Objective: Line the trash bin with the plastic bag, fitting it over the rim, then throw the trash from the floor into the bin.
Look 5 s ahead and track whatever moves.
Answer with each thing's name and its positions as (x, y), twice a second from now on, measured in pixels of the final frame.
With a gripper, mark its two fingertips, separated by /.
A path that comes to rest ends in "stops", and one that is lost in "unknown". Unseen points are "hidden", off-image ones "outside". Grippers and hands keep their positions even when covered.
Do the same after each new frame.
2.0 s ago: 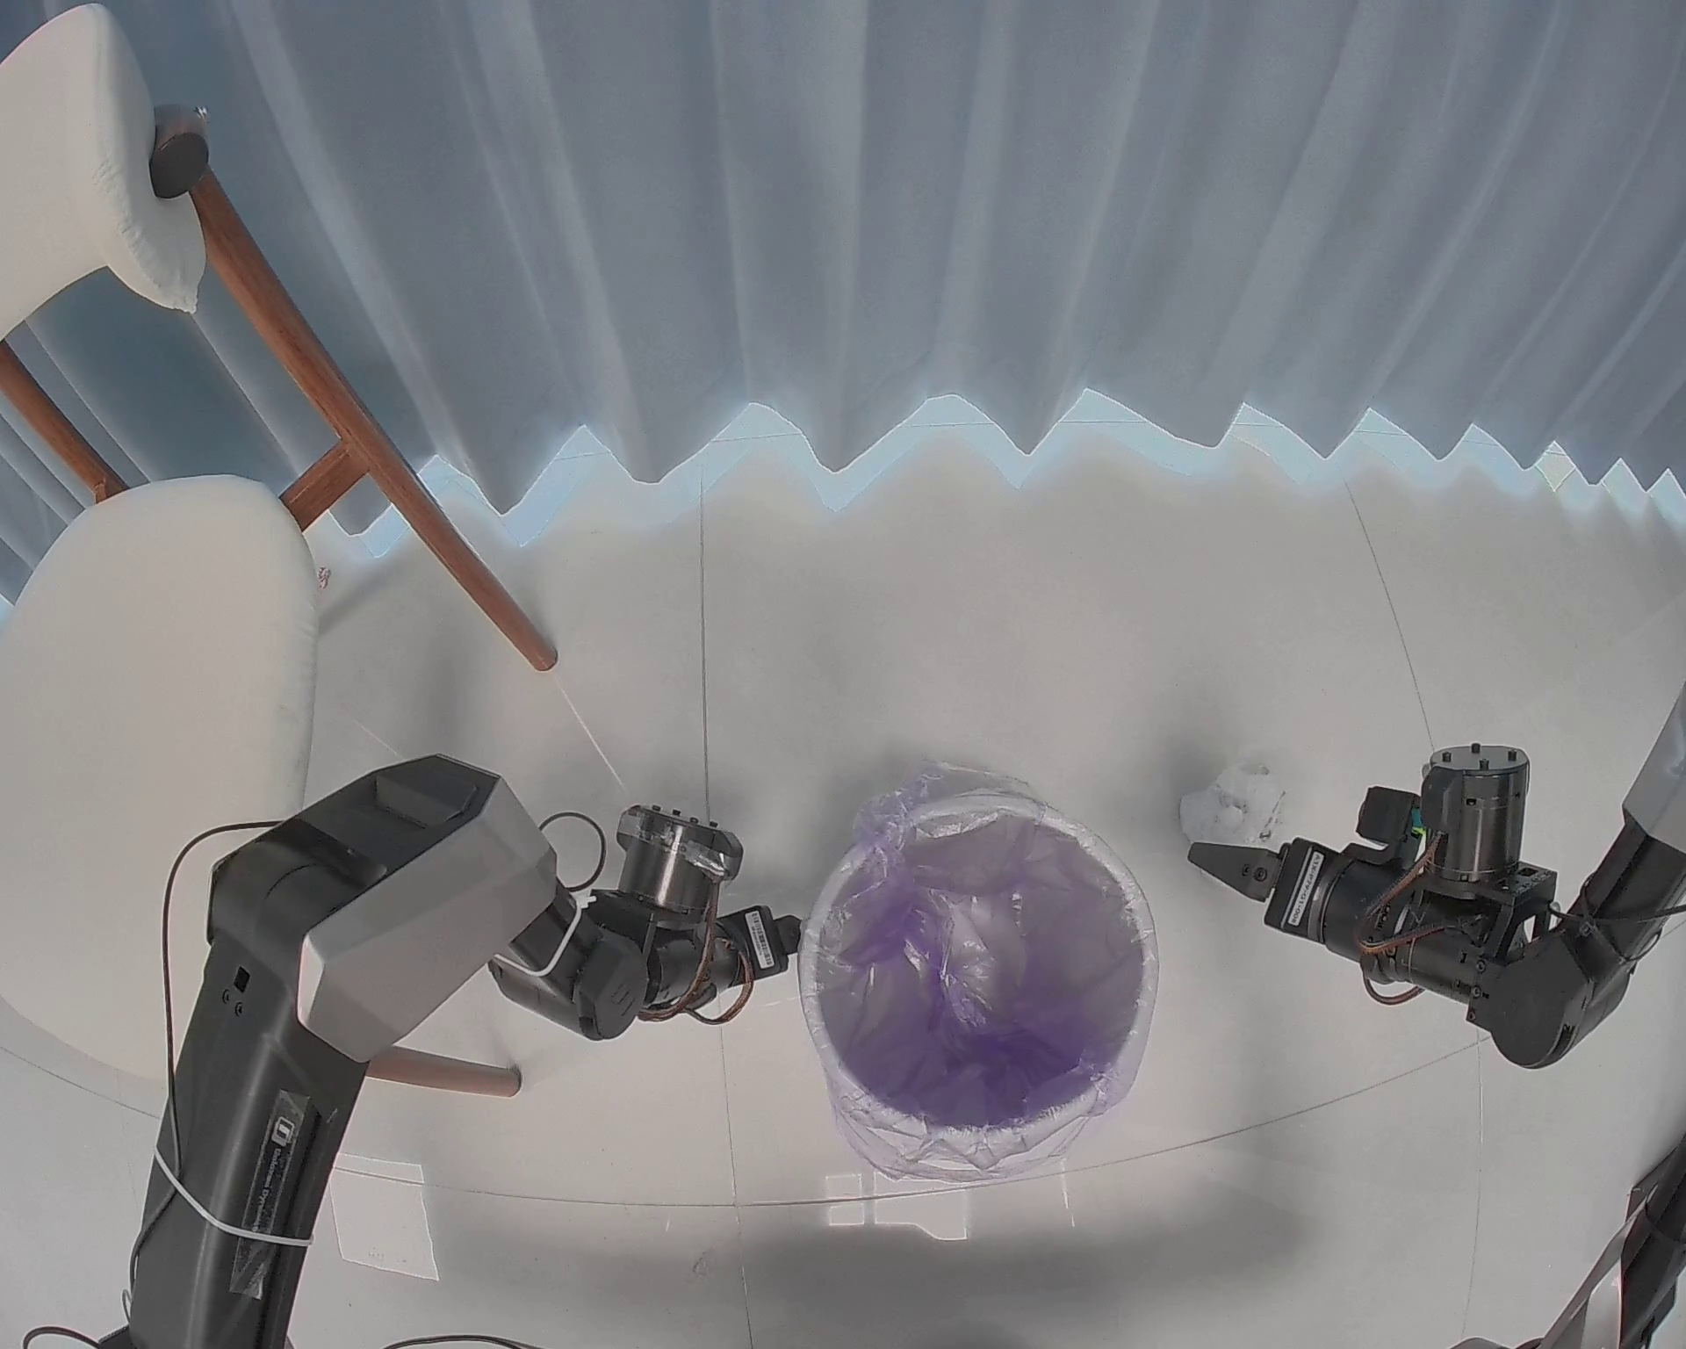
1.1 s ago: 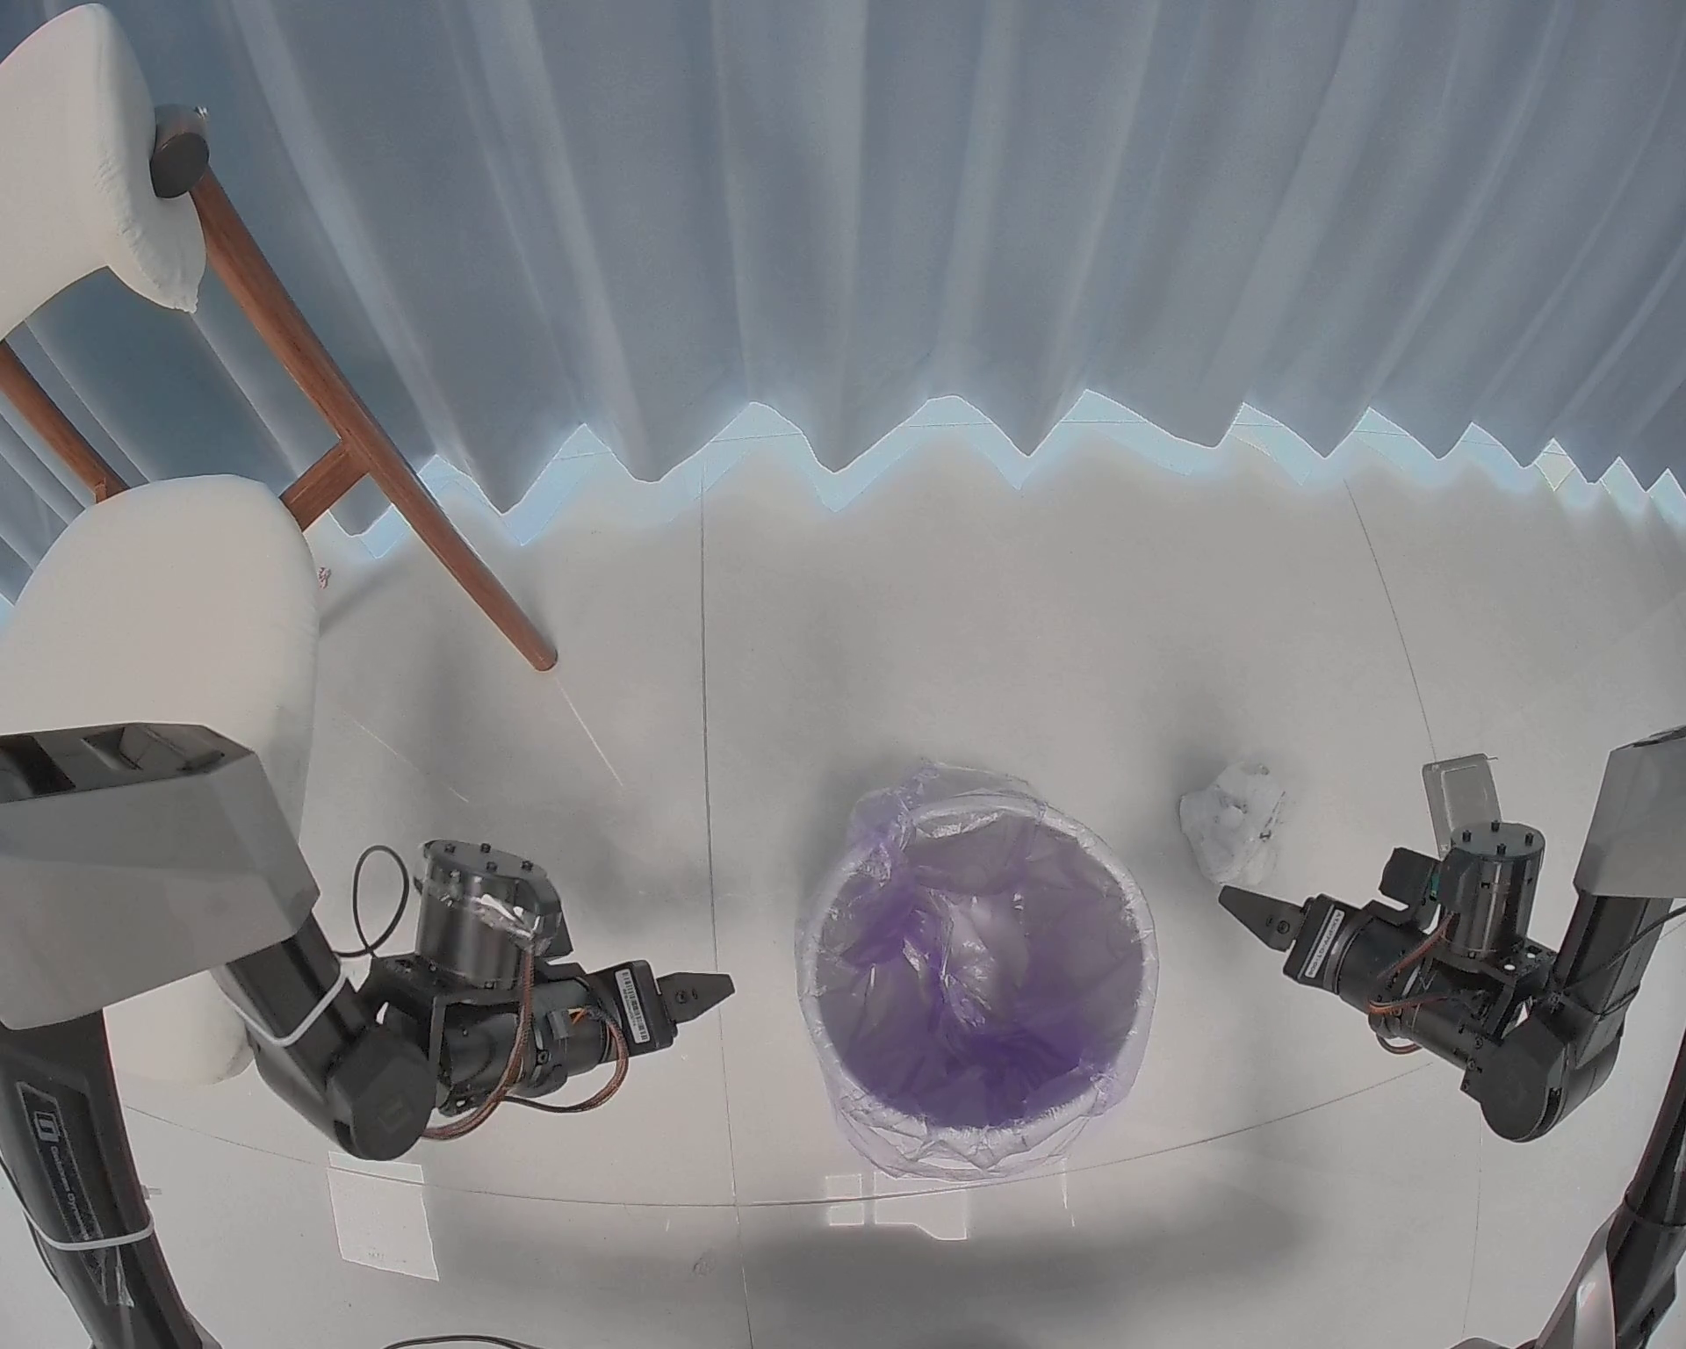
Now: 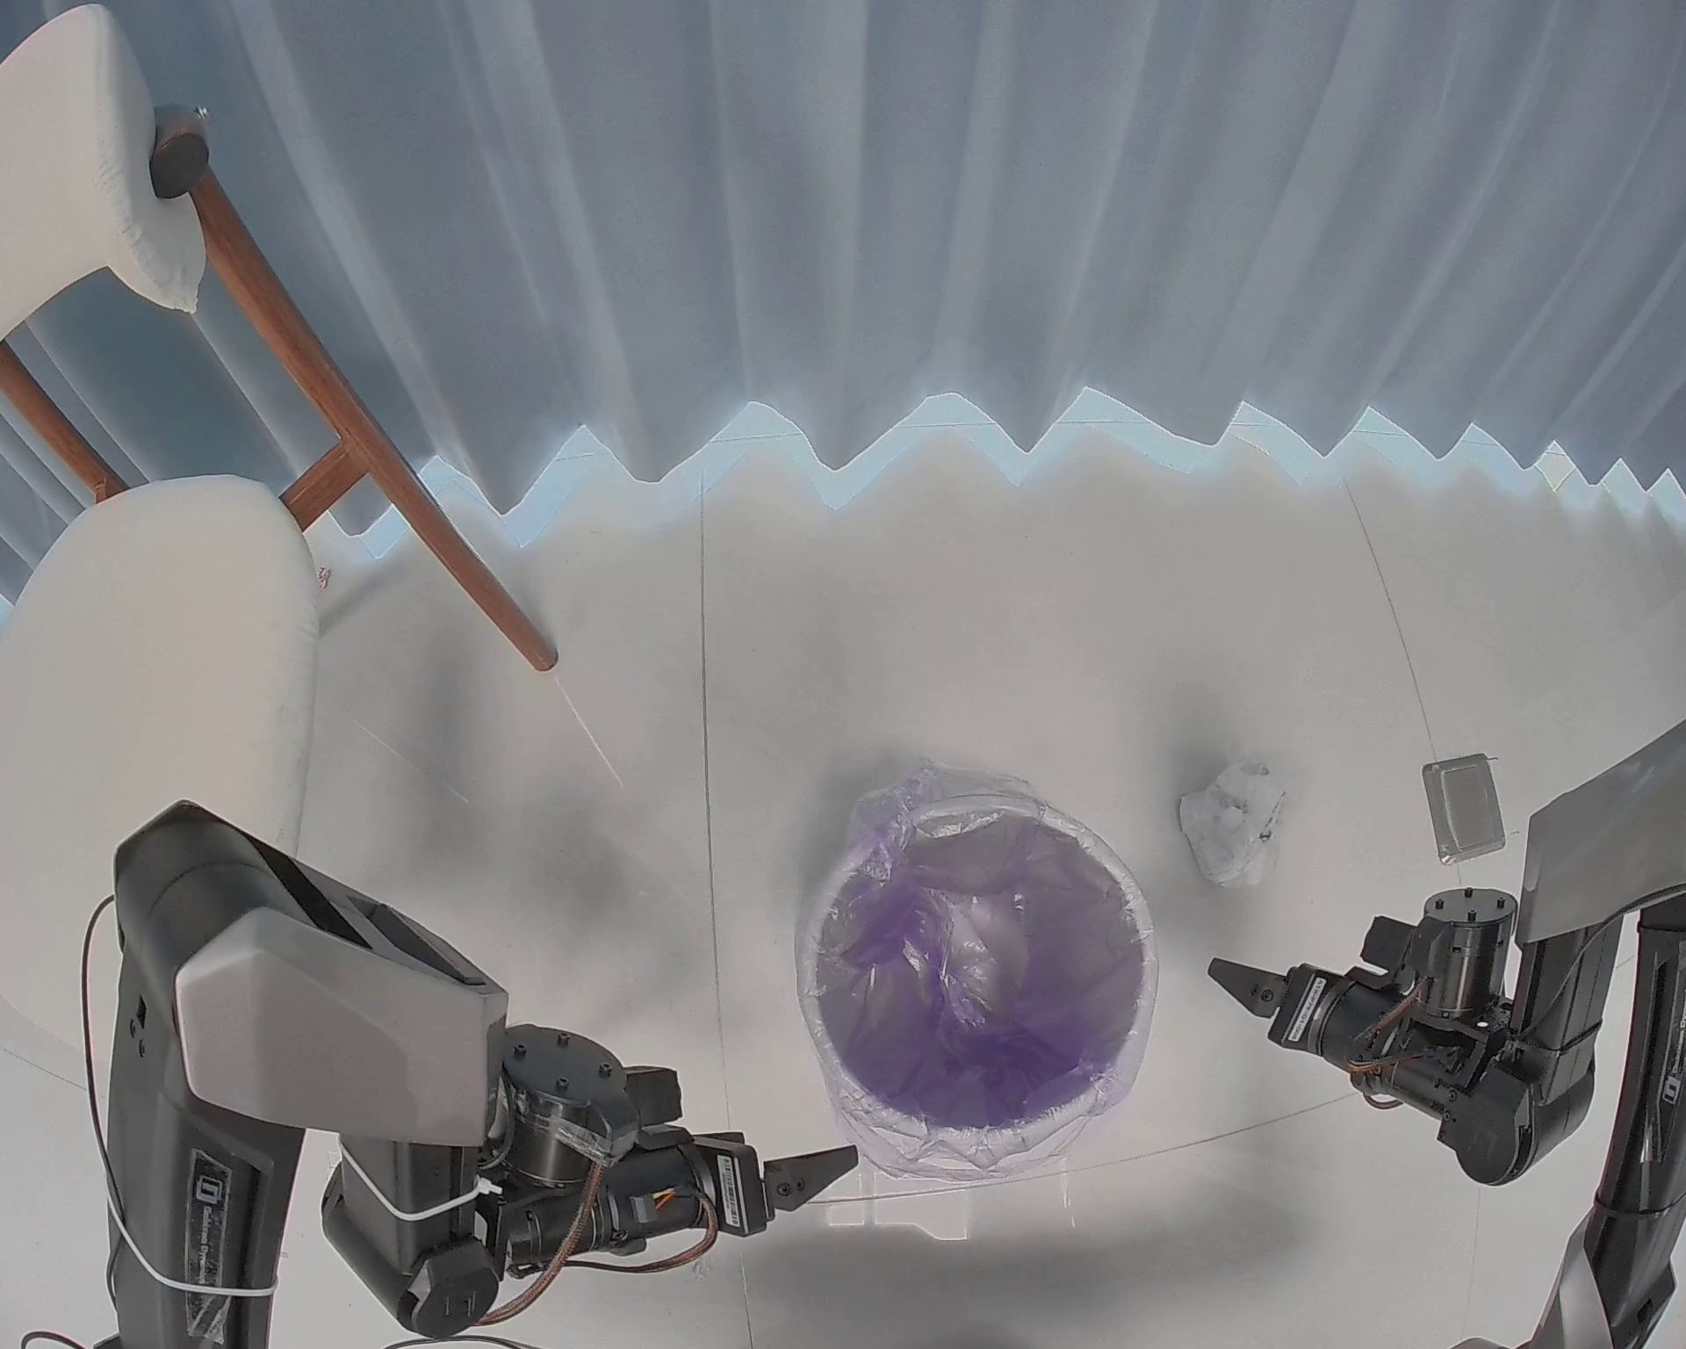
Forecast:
white round trash bin: (977, 967) (977, 967) (998, 933) (1020, 888) (1033, 862) (1033, 862) (1033, 862) (1033, 862) (1033, 862) (1048, 876) (1022, 875)
purple plastic bag: (975, 972) (975, 972) (993, 941) (1010, 896) (1024, 868) (1030, 867) (1030, 867) (1030, 867) (1030, 867) (1046, 879) (1016, 883)
robot's left gripper: (743, 1140)/(850, 1155) (777, 1168)/(889, 1181) (802, 1093)/(917, 1095) (811, 1027)/(925, 1020) (791, 1007)/(904, 994) (762, 1019)/(876, 1006) (721, 1029)/(840, 1014) (766, 882)/(902, 836) (867, 957)/(1004, 910) (890, 979)/(982, 948) (870, 896)/(886, 894)

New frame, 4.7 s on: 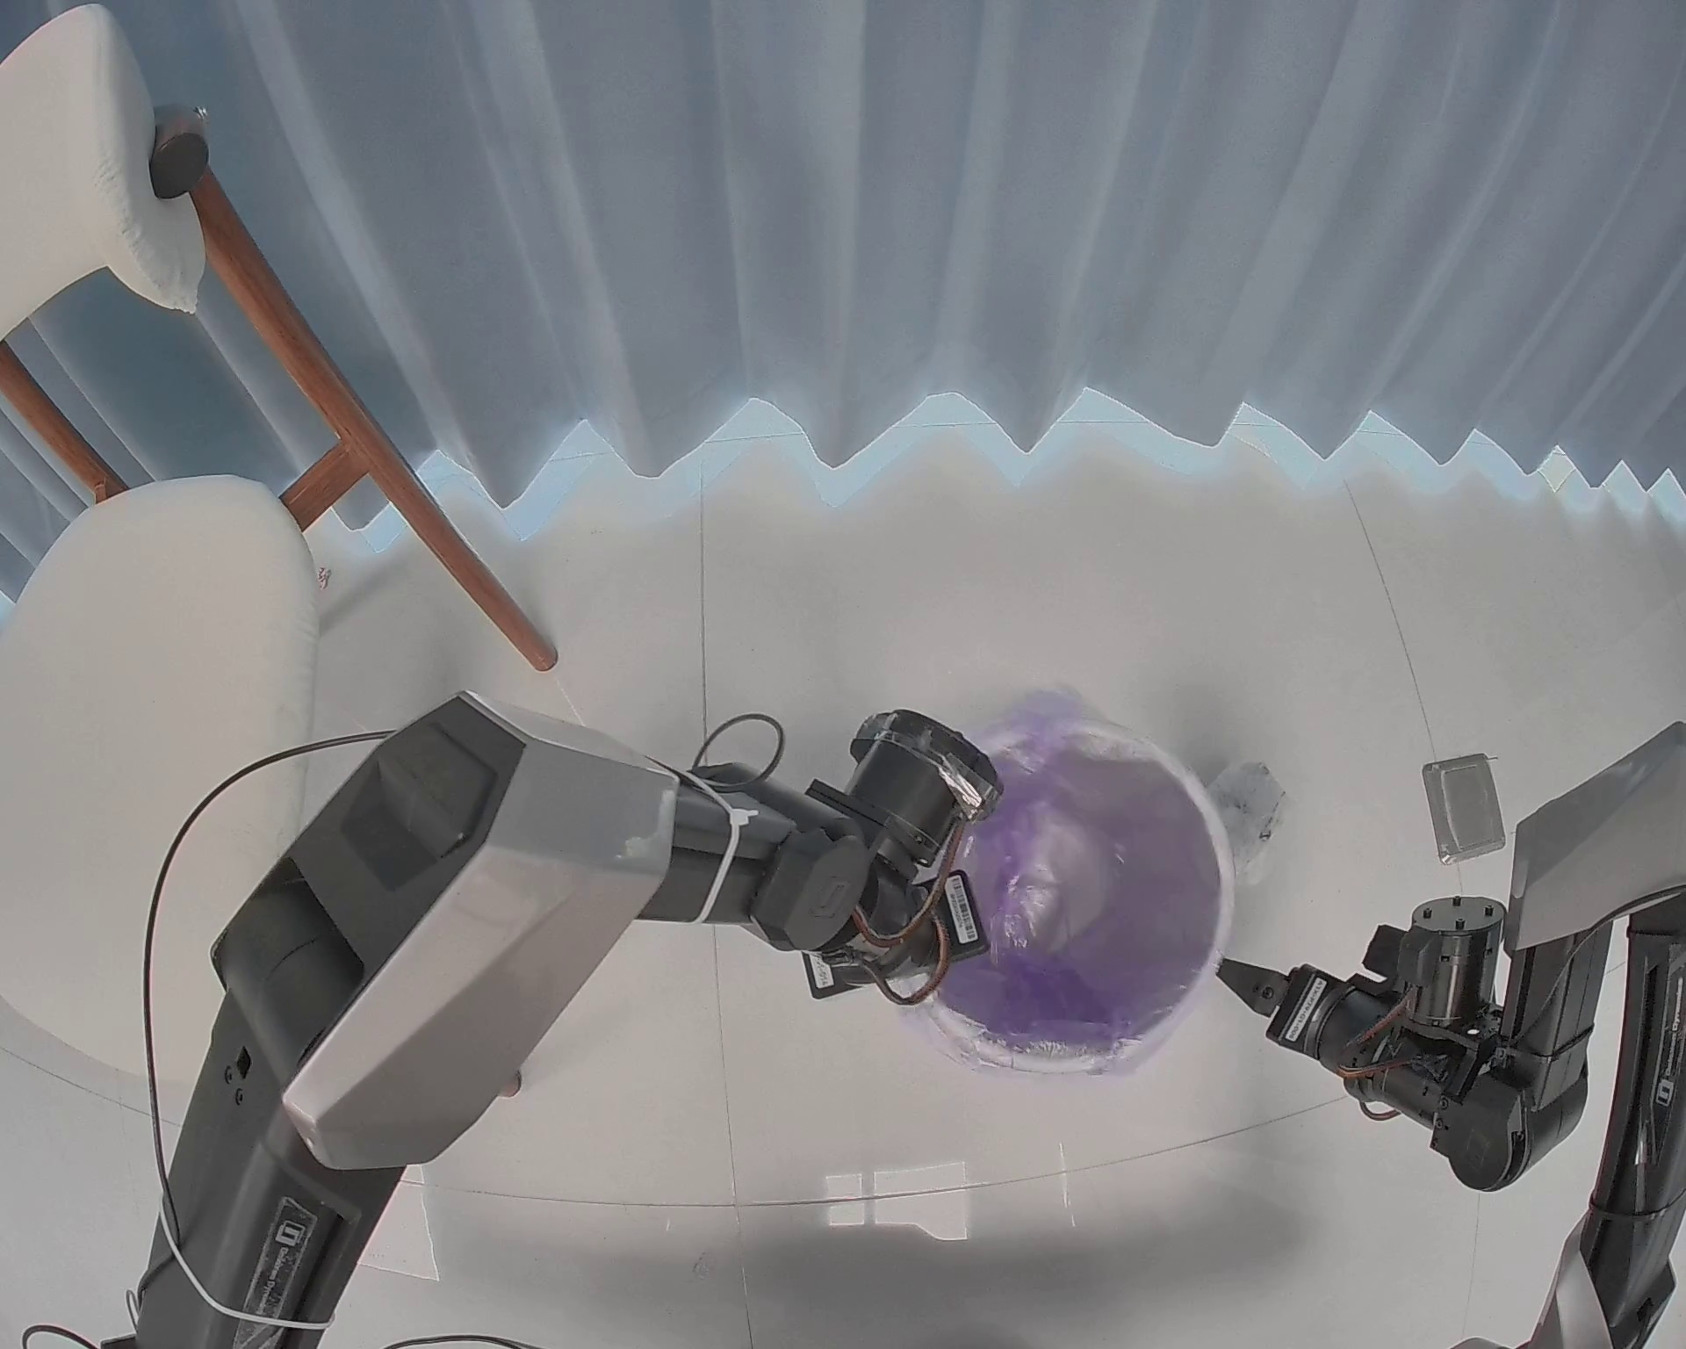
white round trash bin: (1059, 885) (998, 868) (976, 867) stops
purple plastic bag: (1056, 888) (988, 879) (967, 879) stops
robot's left gripper: (921, 959)/(936, 954) (838, 847)/(853, 848) (837, 790)/(850, 797) (822, 751)/(896, 804) (797, 670)/(917, 721) (687, 828)/(817, 861) (569, 938)/(698, 940) (508, 944)/(633, 941) (503, 940)/(627, 936) (500, 951)/(624, 948) (495, 951)/(619, 948)
robot's right gripper: (1224, 972)/(1303, 1005) (1224, 973)/(1302, 1006) (1214, 978)/(1294, 1008) (1198, 987)/(1280, 1015) (1198, 959)/(1276, 990) (1203, 905)/(1275, 945) (1157, 827)/(1219, 863) (1139, 820)/(1194, 856) (1165, 775)/(1184, 851) (1154, 775)/(1164, 855) (1125, 812)/(1132, 856)

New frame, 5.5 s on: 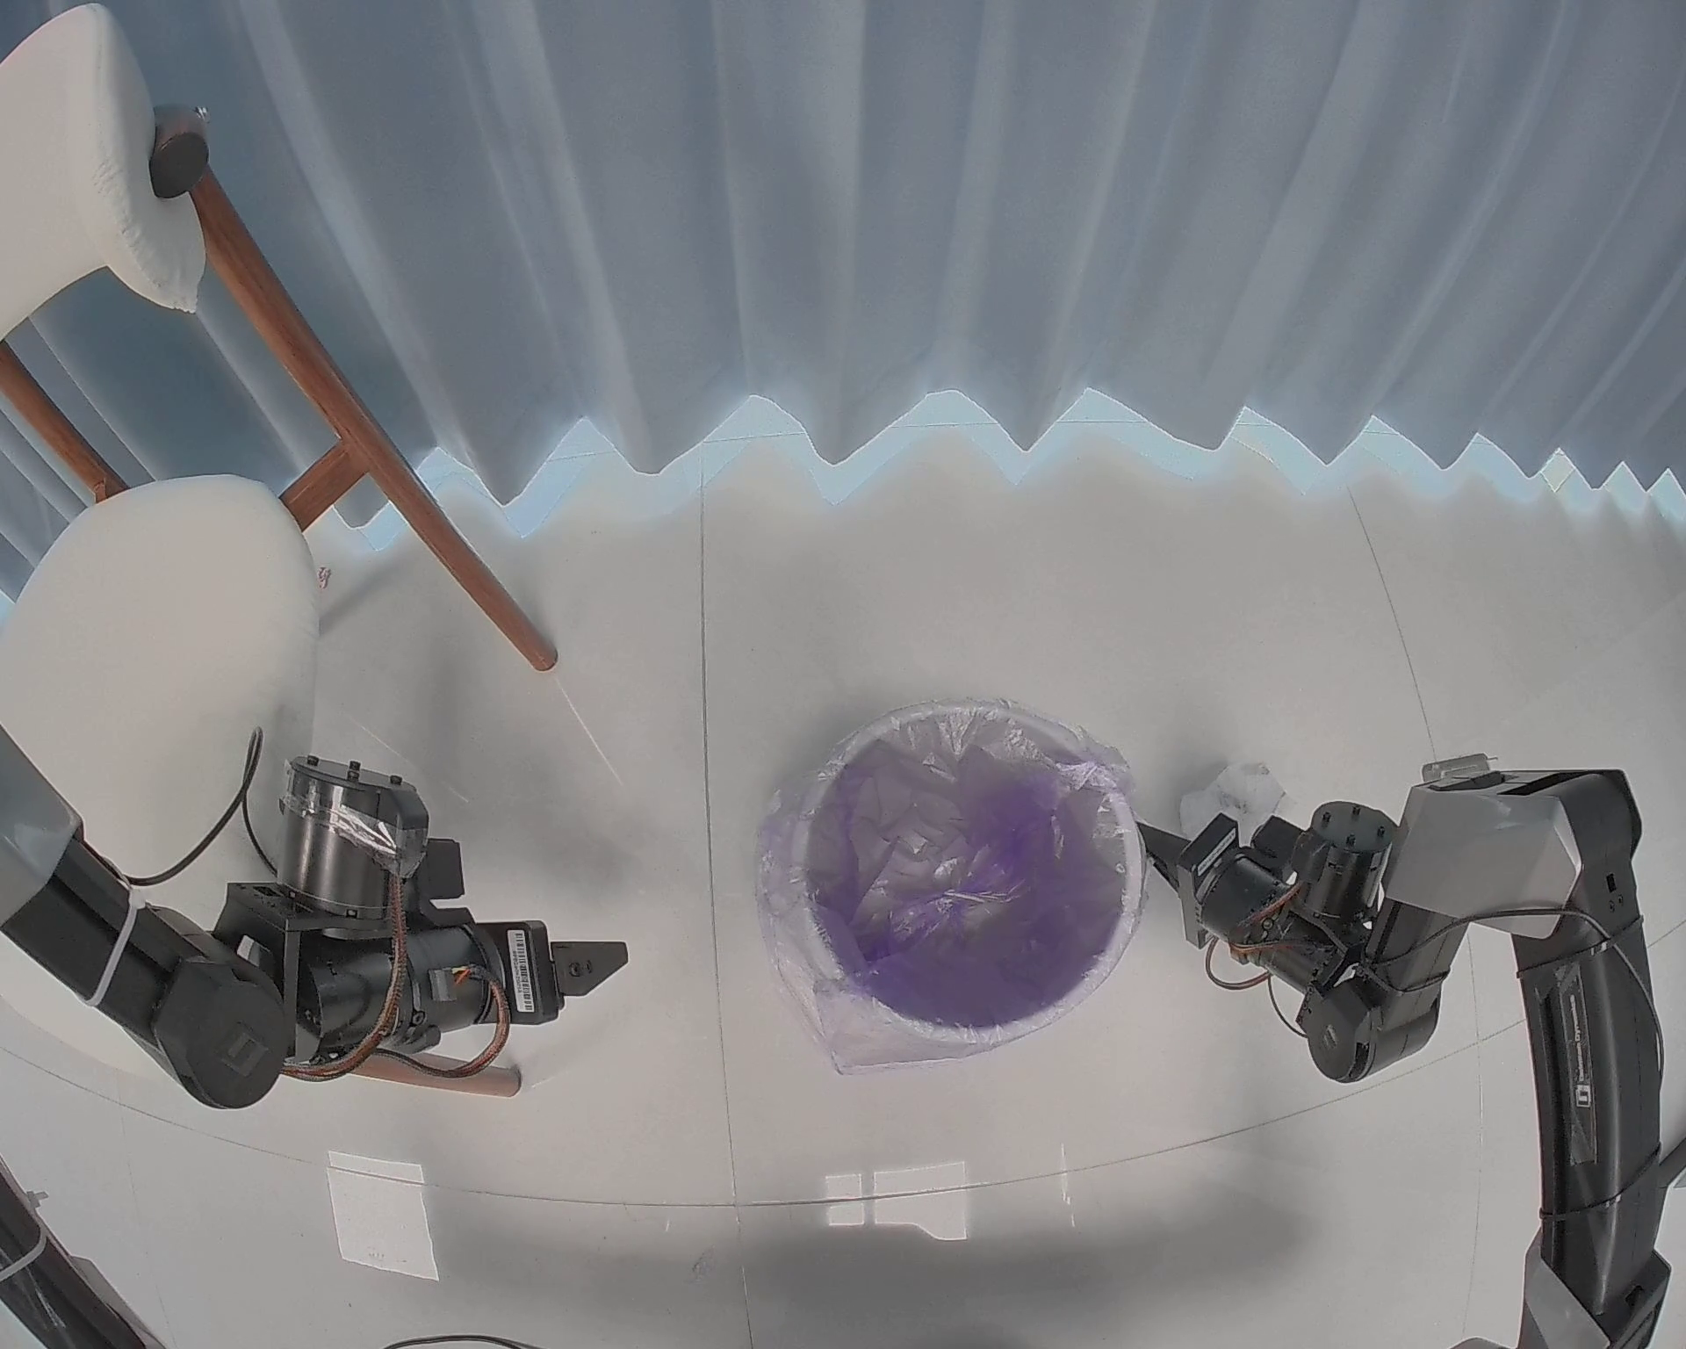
robot's left gripper: (495, 954)/(620, 952) (492, 953)/(617, 950) (481, 918)/(606, 912) (473, 915)/(594, 899) (466, 812)/(551, 732) (479, 888)/(560, 804) (449, 983)/(565, 985) stops
robot's right gripper: (1132, 836)/(1133, 840) (1126, 861)/(1127, 865) (1118, 852)/(1134, 880) (1171, 811)/(1205, 884) (1251, 781)/(1281, 865) (1279, 804)/(1345, 844) (1299, 795)/(1374, 804) (1250, 802)/(1325, 809) (1236, 800)/(1310, 807) (1252, 806)/(1270, 807) (1256, 810)/(1262, 810)

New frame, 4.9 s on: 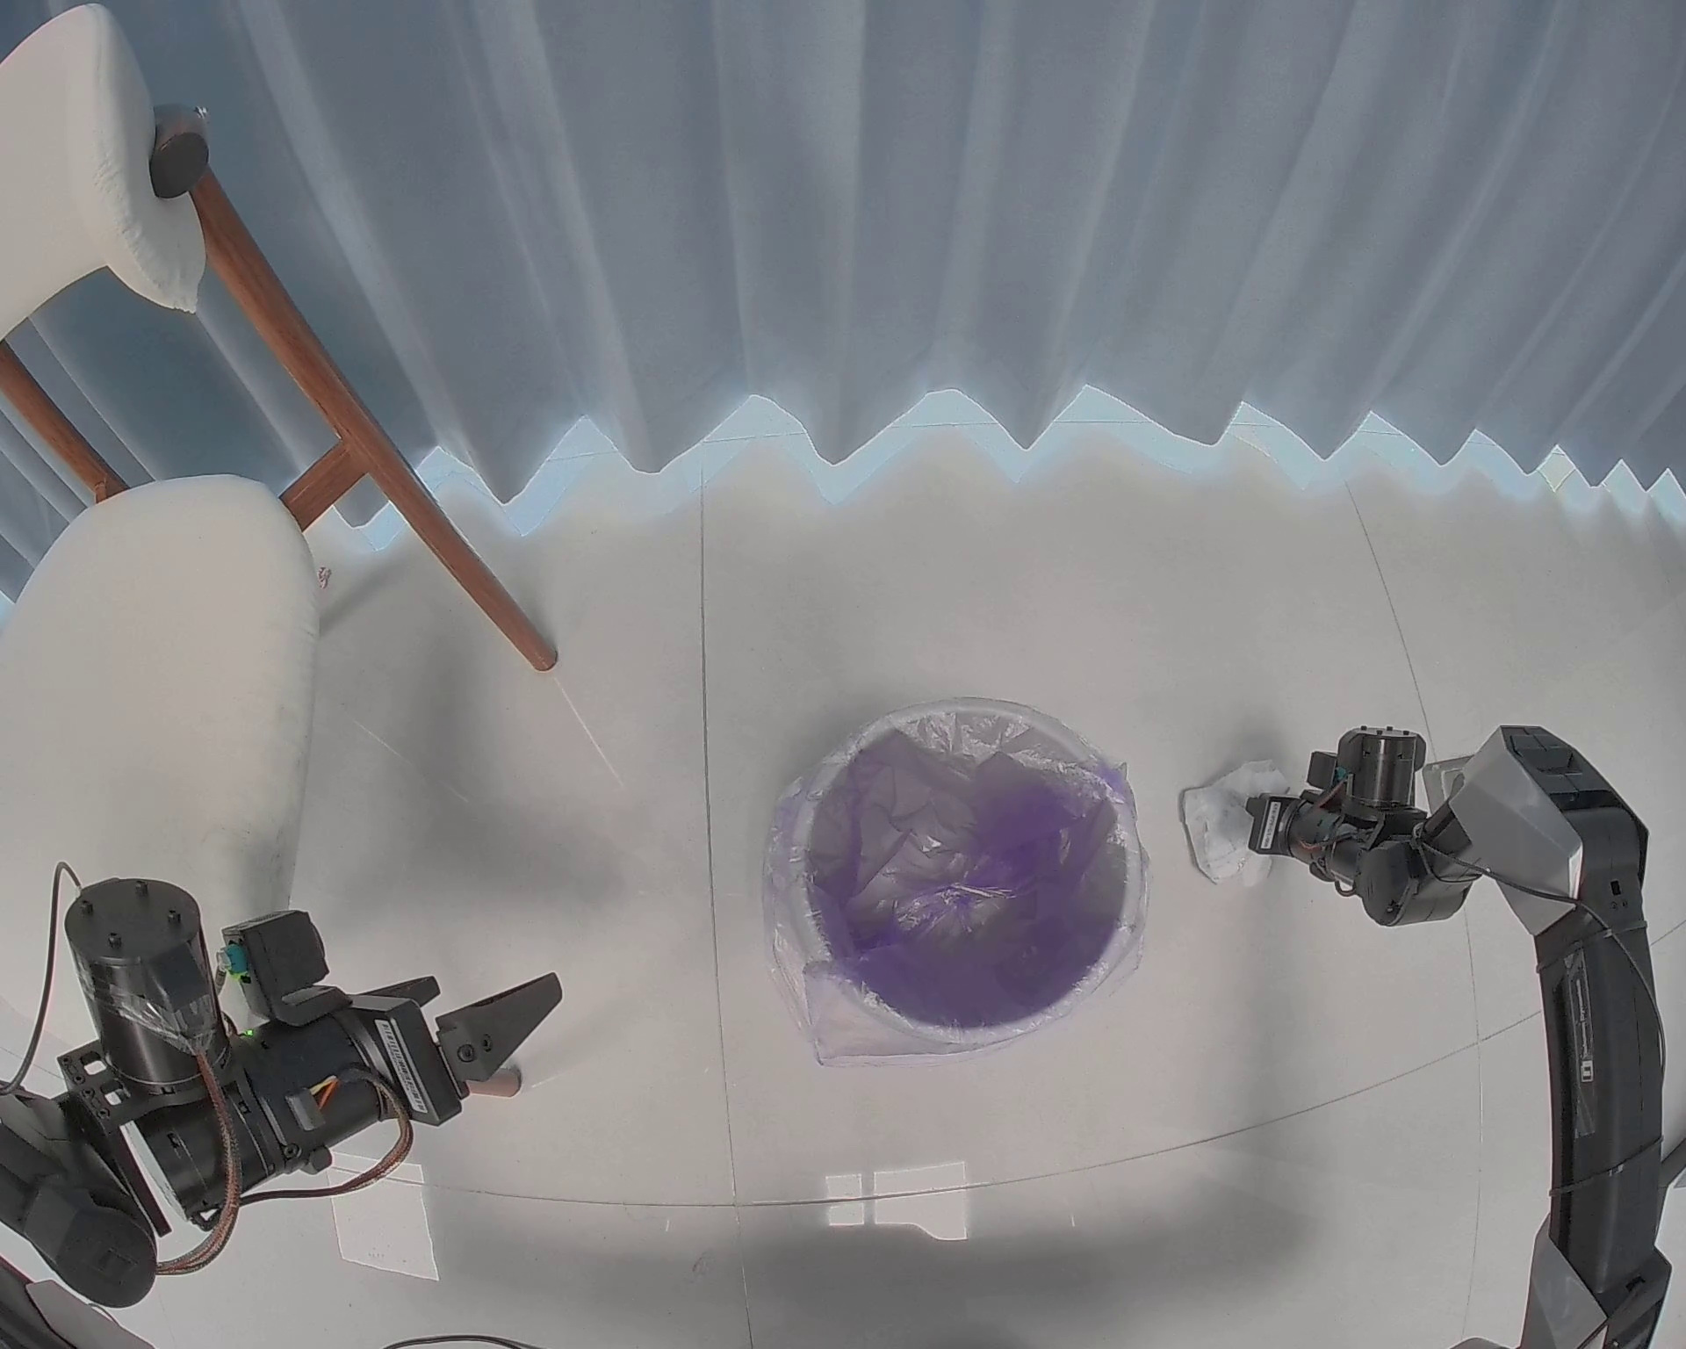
crumpled white paper: (1238, 822) (1254, 833) (1309, 865) (1366, 869) (1407, 880) (1427, 857) (1393, 838) (1323, 826) (1199, 813) (1059, 806) (1004, 851)
robot's left gripper: (438, 984)/(553, 986) (435, 979)/(550, 982) (426, 946)/(541, 950) (380, 939)/(499, 971) (221, 894)/(330, 915) (158, 1050)/(270, 1102) (109, 1132)/(226, 1200) (70, 1130)/(181, 1173) (83, 1136)/(204, 1201) stops
robot's right gripper: (1255, 809)/(1262, 809) (1273, 818)/(1279, 818) (1327, 847)/(1334, 847) (1385, 854)/(1391, 854) (1428, 868)/(1435, 868) (1448, 845)/(1455, 844) (1417, 829)/(1424, 827) (1361, 804)/(1368, 802) (1223, 811)/(1231, 807) (1082, 785)/(1091, 783) (1029, 832)/(1046, 828)

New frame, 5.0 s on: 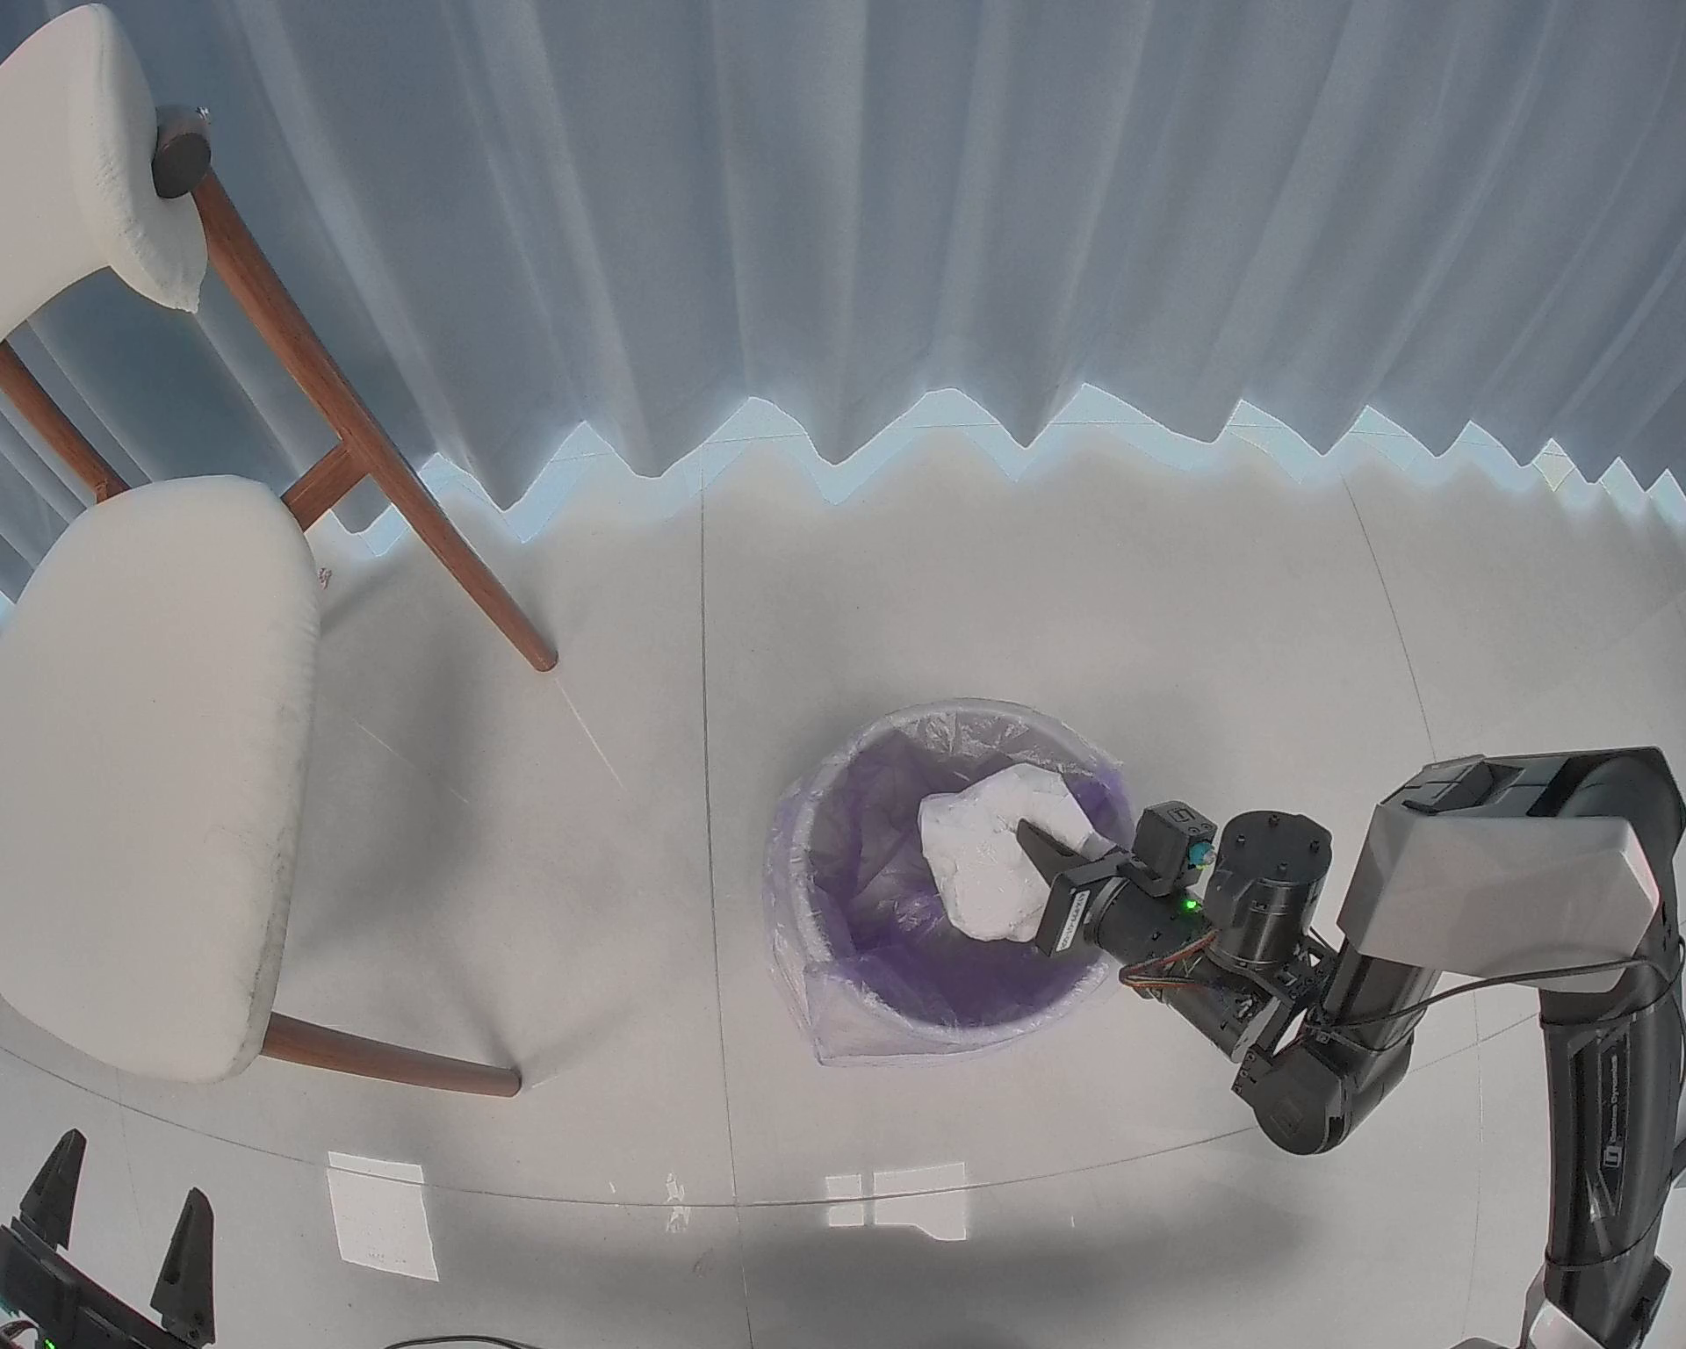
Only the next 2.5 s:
crumpled white paper: (1004, 851) (967, 891) stops
robot's right gripper: (1029, 832)/(1046, 828) (991, 833)/(1108, 815) (1311, 778)/(1409, 779) (1539, 808)/(1621, 813) (1572, 1068)/(1658, 1036) (1602, 1111)/outside

